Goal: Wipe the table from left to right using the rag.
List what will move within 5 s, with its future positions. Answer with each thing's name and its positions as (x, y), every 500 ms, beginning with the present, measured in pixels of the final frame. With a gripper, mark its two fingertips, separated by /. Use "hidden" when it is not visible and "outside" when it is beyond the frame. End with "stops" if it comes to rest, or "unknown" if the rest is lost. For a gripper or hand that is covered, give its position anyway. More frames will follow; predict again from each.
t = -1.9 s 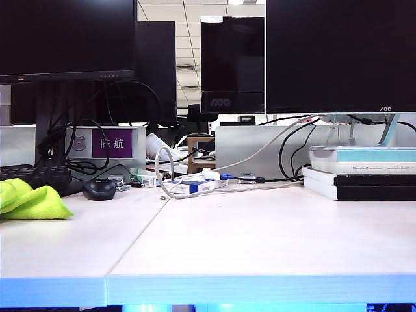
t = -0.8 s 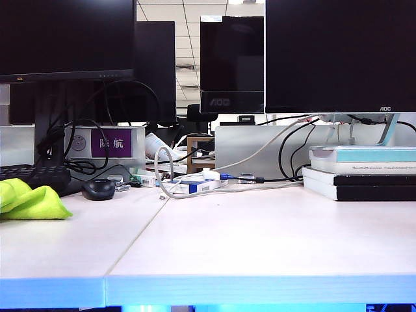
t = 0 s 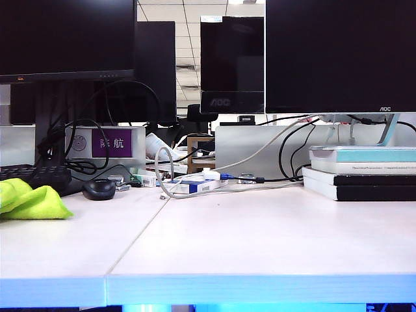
lime green rag: (20, 201) (20, 201) (20, 201) (20, 201) (20, 201) (20, 202) (13, 205) (20, 215) (42, 223) (60, 228) (86, 232)
robot's left gripper: outside outside outside outside/(2, 82) outside/(8, 147) outside/(5, 192) outside (1, 231)/(3, 231) (48, 240)/(50, 240) (80, 246)/(82, 246) (126, 248)/(128, 249)

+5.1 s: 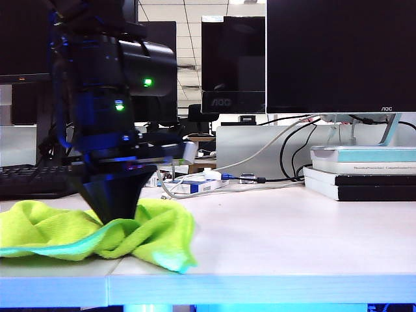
lime green rag: (92, 233) (128, 233) (196, 233) (253, 233) (293, 233) (308, 234) (336, 233) (365, 233) (391, 234) (403, 237) (411, 239)
robot's left gripper: (132, 248)/(134, 249) (170, 242)/(173, 242) (232, 241)/(235, 241) (278, 242)/(281, 242) (320, 244)/(324, 244) (335, 245)/(338, 245) (370, 247)/(374, 246) (410, 248)/(414, 247) outside outside outside

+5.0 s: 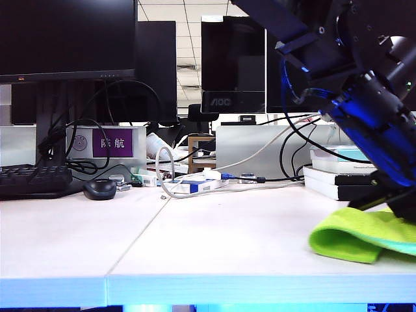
lime green rag: (411, 239) (415, 243) (415, 243) (415, 240) (415, 233) (415, 224) (410, 184) (406, 151) (399, 122) (382, 138) (380, 213)

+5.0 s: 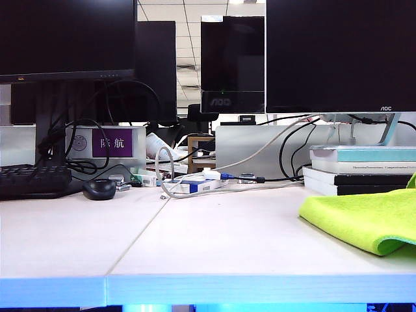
robot's right gripper: outside outside outside (382, 134)/(388, 133) (394, 158)/(405, 157) (394, 159)/(405, 157) (394, 159)/(405, 157) (394, 159)/(405, 157) (394, 159)/(405, 157) (395, 159)/(407, 158) outside

